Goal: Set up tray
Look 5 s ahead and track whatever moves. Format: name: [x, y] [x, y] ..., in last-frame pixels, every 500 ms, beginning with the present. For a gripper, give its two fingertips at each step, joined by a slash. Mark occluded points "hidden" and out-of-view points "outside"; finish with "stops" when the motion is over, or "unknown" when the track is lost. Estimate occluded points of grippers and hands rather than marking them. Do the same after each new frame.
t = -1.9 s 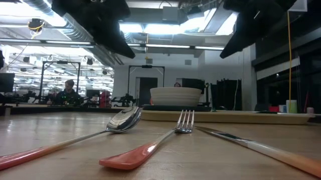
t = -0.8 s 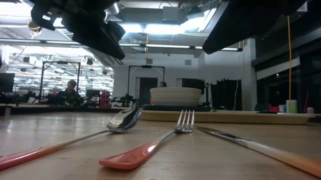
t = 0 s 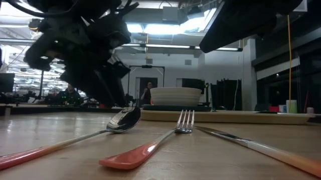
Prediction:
spoon with orange handle: [75, 139] [75, 139] [72, 138] [72, 138] [71, 136] [80, 122] [101, 97] [122, 73] [133, 58] [142, 46] [148, 36]
robot's left gripper: [125, 105]/[113, 105] [129, 107]/[117, 104] [125, 122]/[114, 120] [125, 123]/[113, 120] [122, 120]/[114, 117] [124, 116]/[124, 116] [140, 85]/[140, 85] [148, 49]/[148, 49] [152, 13]/[152, 13] outside [145, 2]/[145, 2]
robot's right gripper: [201, 49]/[202, 49] [202, 50]/[202, 50] [202, 50]/[202, 50] [202, 50]/[202, 50] [202, 50]/[202, 50] [202, 50]/[202, 50] [201, 48]/[201, 49] [199, 47]/[199, 47] [185, 33]/[185, 33] [184, 14]/[184, 14] [178, 31]/[179, 31]

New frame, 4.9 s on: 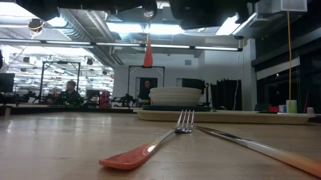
spoon with orange handle: [148, 36] [149, 36] [150, 33] [151, 30] [151, 25] stops
robot's left gripper: [145, 2]/[145, 2] outside outside outside outside outside outside outside outside outside outside
robot's right gripper: [181, 27]/[183, 27] [167, 32]/[169, 32] [153, 25]/[160, 25] [149, 24]/[159, 25] [144, 25]/[154, 25] [143, 23]/[152, 24] [144, 27]/[154, 27] [145, 30]/[151, 31] [148, 31]/[150, 31] [146, 31]/[150, 31] [149, 30]/[153, 30]

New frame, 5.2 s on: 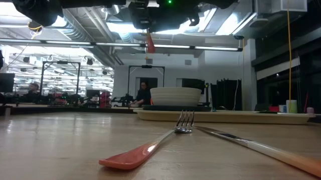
spoon with orange handle: [149, 26] [148, 27] [146, 27] [146, 27] [145, 28] [144, 28] [141, 25] [148, 19] [164, 19] [192, 37] [207, 51]
robot's left gripper: outside outside outside outside outside outside outside outside outside [134, 36]/[134, 38] [138, 46]/[138, 47]
robot's right gripper: [149, 30]/[153, 30] [146, 28]/[149, 28] [144, 30]/[148, 30] [144, 29]/[147, 29] [143, 28]/[143, 28] [142, 27]/[142, 27] [139, 22]/[140, 22] [141, 7]/[141, 7] [164, 12]/[164, 12] [194, 35]/[194, 35] [207, 53]/[207, 53]

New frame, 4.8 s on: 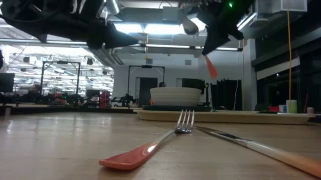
spoon with orange handle: [200, 48] [218, 55] [222, 71] [224, 87] [225, 95] [227, 98] [228, 100] [227, 102] [227, 103] [227, 105] [227, 106]
robot's left gripper: [137, 41]/[138, 42] [138, 50]/[138, 51] [138, 53]/[137, 53] [137, 55]/[136, 55] stops
robot's right gripper: [203, 53]/[203, 53] [220, 60]/[220, 60] [224, 74]/[224, 74] [225, 91]/[225, 91] [227, 99]/[227, 99] [230, 102]/[230, 102] [229, 104]/[229, 104] [229, 109]/[229, 109] [228, 112]/[228, 112] [227, 106]/[227, 106] [230, 108]/[230, 108]

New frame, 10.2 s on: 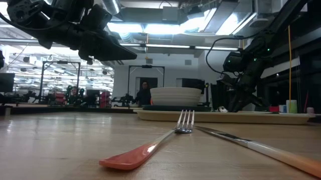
robot's left gripper: [136, 57]/[135, 58] [136, 57]/[135, 58] [136, 57]/[135, 58] [136, 57]/[135, 58] [136, 57]/[135, 58] [136, 57]/[135, 57] [136, 57]/[135, 58] [137, 57]/[136, 59] [123, 48]/[122, 48] [110, 37]/[110, 37] [109, 41]/[109, 40]
robot's right gripper: [229, 113]/[231, 115] [226, 112]/[228, 113] [226, 102]/[226, 103] [230, 103]/[230, 103] [228, 111]/[228, 111] [224, 111]/[224, 111] [226, 100]/[226, 100] [228, 75]/[228, 75] [215, 44]/[215, 44] [199, 48]/[199, 48] [181, 40]/[182, 40]

